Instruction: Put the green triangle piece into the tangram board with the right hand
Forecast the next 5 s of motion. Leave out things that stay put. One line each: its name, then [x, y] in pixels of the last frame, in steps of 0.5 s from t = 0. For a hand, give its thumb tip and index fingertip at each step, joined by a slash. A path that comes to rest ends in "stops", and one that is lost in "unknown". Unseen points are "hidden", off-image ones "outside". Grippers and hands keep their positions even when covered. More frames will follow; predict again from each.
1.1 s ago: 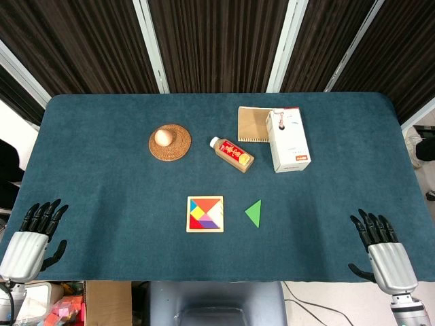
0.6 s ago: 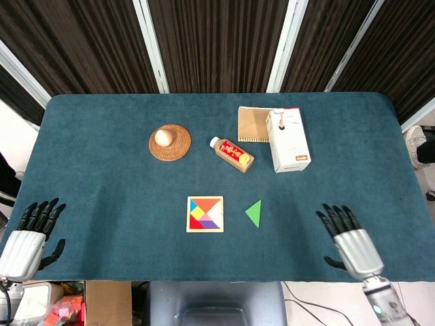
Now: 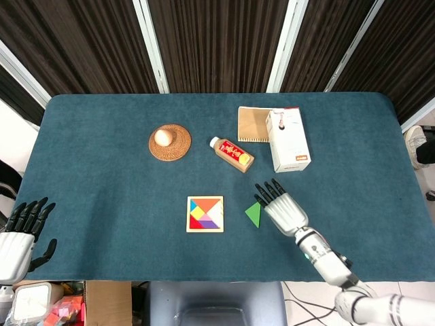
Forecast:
green triangle piece: [254, 213] [254, 213] [254, 213] [254, 214] [246, 211] [231, 205] hidden hidden hidden hidden hidden
right robot hand: [262, 211]/[255, 196] [255, 210]/[250, 201] [252, 209]/[246, 202] [251, 209]/[245, 202] [243, 206]/[237, 199] [229, 201]/[223, 193] [211, 209]/[204, 200] [211, 209]/[204, 201] [209, 212]/[203, 204] stops

